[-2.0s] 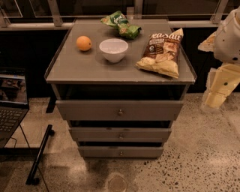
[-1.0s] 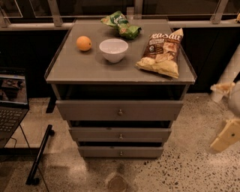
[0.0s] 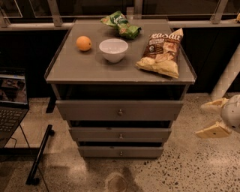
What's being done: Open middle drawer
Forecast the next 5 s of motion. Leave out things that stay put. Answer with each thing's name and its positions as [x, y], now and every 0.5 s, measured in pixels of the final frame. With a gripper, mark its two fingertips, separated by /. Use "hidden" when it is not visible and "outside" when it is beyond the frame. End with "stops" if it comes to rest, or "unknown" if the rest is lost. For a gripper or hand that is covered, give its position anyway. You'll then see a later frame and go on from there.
robot gripper: [201, 107]/[195, 134] [198, 116]/[197, 123] [191, 127]/[191, 131] [184, 136]/[184, 138] [181, 131]/[180, 134] [177, 127]/[177, 130] [174, 132]/[173, 135] [169, 138]/[167, 140] [162, 137]/[161, 139] [156, 135]/[155, 137] [152, 128]/[151, 130]

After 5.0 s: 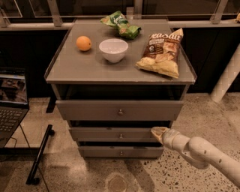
gray middle drawer: [120, 131] [120, 131] [120, 131] [120, 131] [120, 132] [120, 132] [120, 133] [120, 134] [120, 135] stops
robot gripper: [152, 128]/[151, 130] [152, 128]/[151, 130] [149, 127]/[148, 129] [145, 121]/[144, 122] [145, 121]/[144, 123] [143, 122]/[142, 124] [144, 124]/[144, 126] [144, 125]/[143, 127] [144, 126]/[144, 128] [146, 129]/[145, 131] [150, 131]/[149, 132]

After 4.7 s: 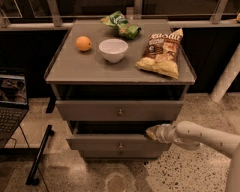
gray middle drawer: [120, 136] [120, 136] [120, 137] [120, 138] [120, 139] [120, 140] [120, 141] [120, 143] [120, 146] [120, 148] [120, 149]
robot gripper: [147, 130]/[146, 132] [151, 131]/[151, 133] [153, 132]/[152, 134] [153, 133]/[152, 135] [152, 136]/[151, 138] [151, 138]/[151, 140] [152, 140]/[151, 142] [153, 143]/[153, 144] [155, 147]/[155, 149] [157, 152]/[157, 154] [160, 156]/[159, 159]

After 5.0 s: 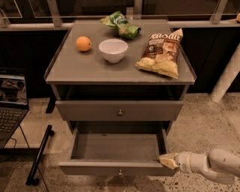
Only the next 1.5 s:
robot gripper: [160, 156]/[159, 159] [163, 149]/[162, 151] [163, 146]/[163, 149] [162, 147]/[162, 150]

